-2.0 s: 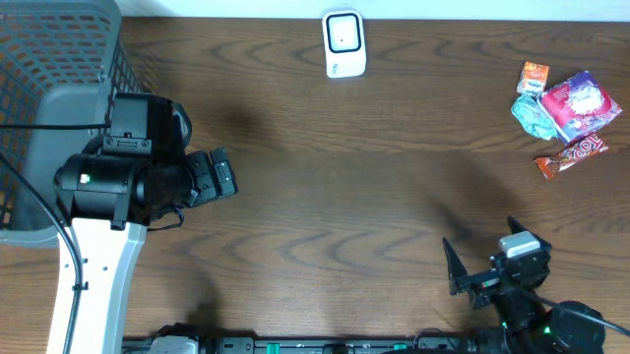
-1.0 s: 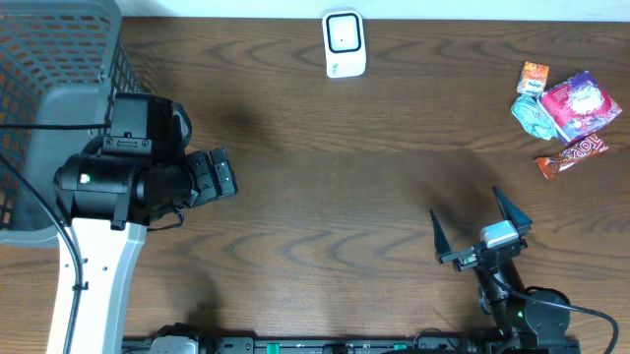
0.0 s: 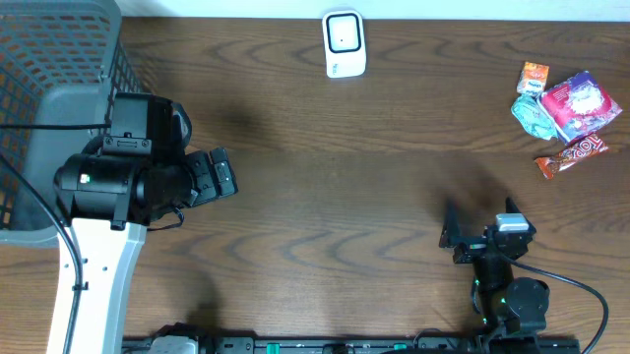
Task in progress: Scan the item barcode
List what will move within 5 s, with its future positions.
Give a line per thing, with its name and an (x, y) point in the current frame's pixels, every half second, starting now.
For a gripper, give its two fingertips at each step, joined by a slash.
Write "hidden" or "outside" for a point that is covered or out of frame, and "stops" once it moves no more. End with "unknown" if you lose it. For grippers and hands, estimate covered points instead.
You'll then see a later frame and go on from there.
left gripper: (224, 157)/(232, 187) (224, 157)/(232, 187) (224, 157)/(232, 187) (224, 157)/(232, 187) (224, 157)/(232, 187) (224, 157)/(232, 187) (224, 157)/(232, 187) (220, 162)/(229, 193) (185, 194)/(239, 219) (172, 219)/(246, 245) (185, 223)/(246, 254)

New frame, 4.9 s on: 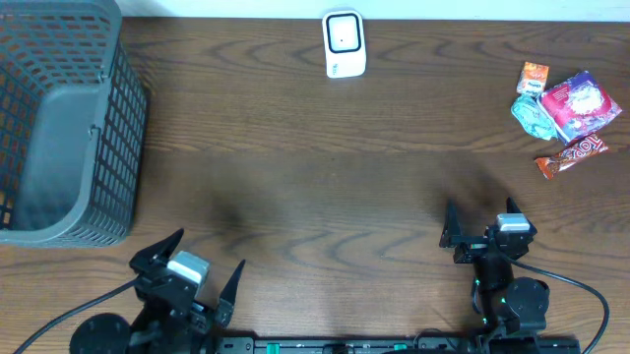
left gripper: (183, 228)/(245, 260) (190, 200)/(251, 231) (184, 185)/(245, 208) (183, 183)/(241, 201) (178, 195)/(233, 202) (170, 196)/(226, 200) stops

